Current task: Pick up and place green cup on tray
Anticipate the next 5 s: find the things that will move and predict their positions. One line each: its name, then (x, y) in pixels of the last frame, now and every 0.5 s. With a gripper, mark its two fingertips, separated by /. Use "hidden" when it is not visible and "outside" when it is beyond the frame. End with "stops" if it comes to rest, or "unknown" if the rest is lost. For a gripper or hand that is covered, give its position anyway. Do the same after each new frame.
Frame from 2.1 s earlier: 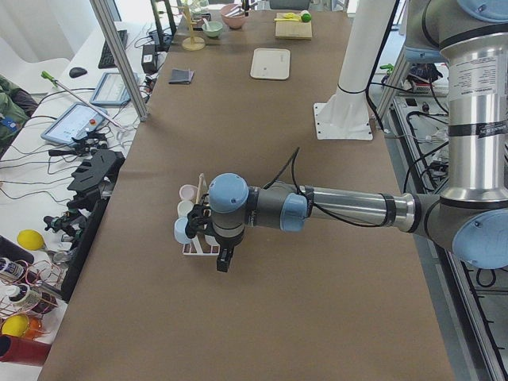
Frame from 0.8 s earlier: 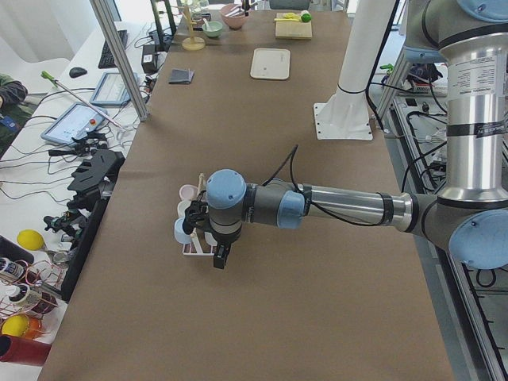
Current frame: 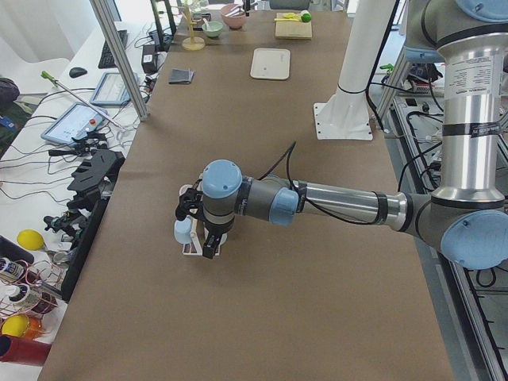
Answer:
cream tray: (271, 64) (271, 64) (271, 64) (271, 64) (271, 64) (271, 64) (271, 64) (271, 64) (270, 65) (270, 66) (261, 71)
robot's left gripper: (211, 251)/(223, 226) (200, 239)/(216, 216) (183, 211)/(203, 192) (181, 194)/(203, 180) (179, 179)/(203, 175) (181, 173)/(205, 180) (187, 181)/(211, 193) (194, 181)/(215, 197) (200, 177)/(218, 195) (211, 175)/(226, 195) (222, 180)/(235, 199)
robot's right gripper: (248, 17)/(246, 11) (249, 17)/(246, 10) (248, 20)/(246, 13) (250, 29)/(251, 23) (258, 34)/(261, 28) (262, 40)/(265, 35) (265, 49)/(267, 44) (266, 52)/(268, 48) (267, 52)/(268, 51) (268, 51)/(268, 51) (260, 54)/(260, 54)

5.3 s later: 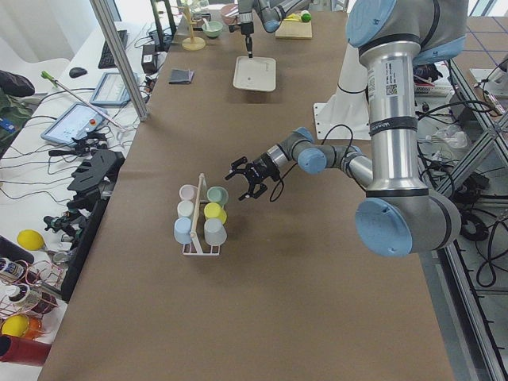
green cup: (217, 197) (217, 197) (217, 197) (217, 197) (217, 196) (216, 195) (213, 194) (210, 193) (210, 192) (209, 190) (208, 177)
cream tray: (255, 74) (245, 89) (245, 101) (247, 114) (255, 117) (263, 120) stops
robot's left gripper: (226, 180)/(238, 199) (226, 178)/(236, 198) (222, 176)/(231, 197) (220, 180)/(229, 201) (214, 181)/(223, 202) (210, 183)/(219, 204) (208, 184)/(216, 203) (207, 185)/(214, 201) (207, 186)/(212, 201) (206, 184)/(211, 199) (208, 180)/(213, 195)
robot's right gripper: (251, 58)/(251, 58) (239, 75)/(239, 75) (243, 89)/(243, 88) (244, 96)/(244, 95) (248, 98)/(249, 98) (255, 101)/(255, 100) (258, 102)/(258, 101) (255, 97)/(256, 94) (242, 77)/(246, 71) (233, 48)/(235, 42) (240, 16)/(242, 9)

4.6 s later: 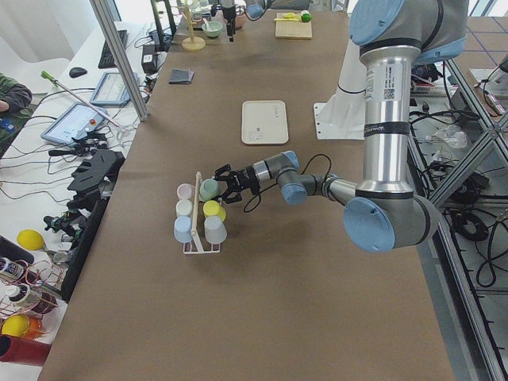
green cup: (209, 190) (208, 174) (208, 159) (207, 144) (208, 131) (209, 120) (209, 108) (214, 98) (220, 90) (229, 85) (238, 79)
robot's left gripper: (206, 184)/(211, 199) (208, 178)/(213, 194) (208, 160)/(212, 176) (206, 134)/(209, 151) (205, 111)/(207, 129) (207, 101)/(208, 119) (209, 97)/(210, 114) (213, 89)/(215, 104) (218, 78)/(223, 91) (225, 70)/(233, 79) (232, 72)/(242, 76)
robot's right gripper: (232, 43)/(235, 36) (243, 13)/(245, 7) (254, 6)/(254, 0) stops

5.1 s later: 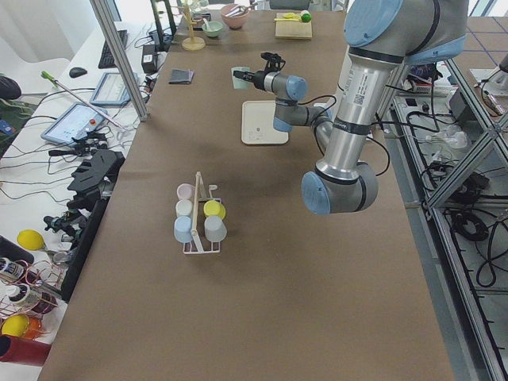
green cup: (240, 78) (244, 85) (248, 92) (251, 98) (255, 103) (259, 109) (258, 113) (258, 118) (259, 120) (259, 117) (259, 113)
robot's left gripper: (235, 74)/(245, 76) (240, 82)/(251, 80) (243, 93)/(254, 90) (249, 104)/(260, 101) (253, 106)/(264, 104) (255, 107)/(266, 105) (253, 112)/(265, 109) (251, 122)/(267, 118) (252, 121)/(269, 117) (252, 117)/(268, 114) (250, 111)/(266, 108)

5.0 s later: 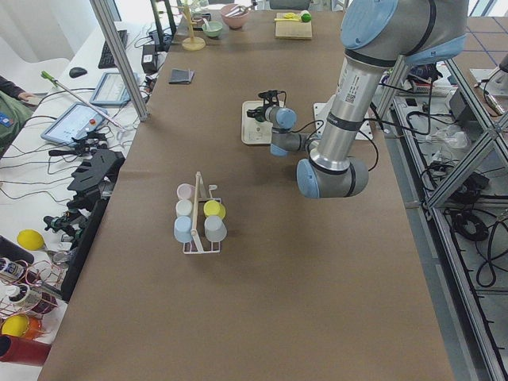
robot's left gripper: (250, 111)/(266, 108) (249, 107)/(265, 104) (249, 105)/(265, 102) (247, 91)/(264, 88) (231, 90)/(247, 88) (214, 99)/(230, 98) (197, 102)/(213, 102) (188, 106)/(204, 107) (186, 122)/(203, 118) (181, 151)/(197, 136) (194, 194)/(206, 171)

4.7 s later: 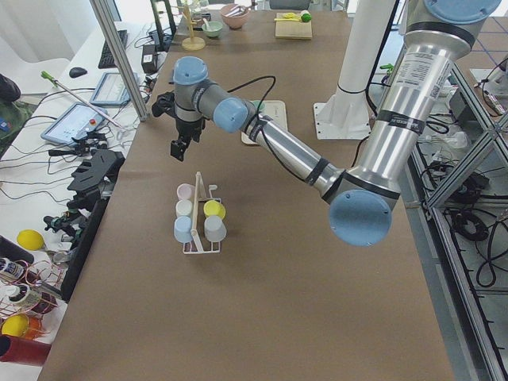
robot's left gripper: (184, 166)/(198, 148) (201, 213)/(212, 188) (222, 242)/(229, 215) (245, 275)/(249, 247) (254, 282)/(256, 253) (254, 275)/(256, 246) (255, 270)/(257, 240) (252, 266)/(255, 237) (251, 265)/(254, 236) stops

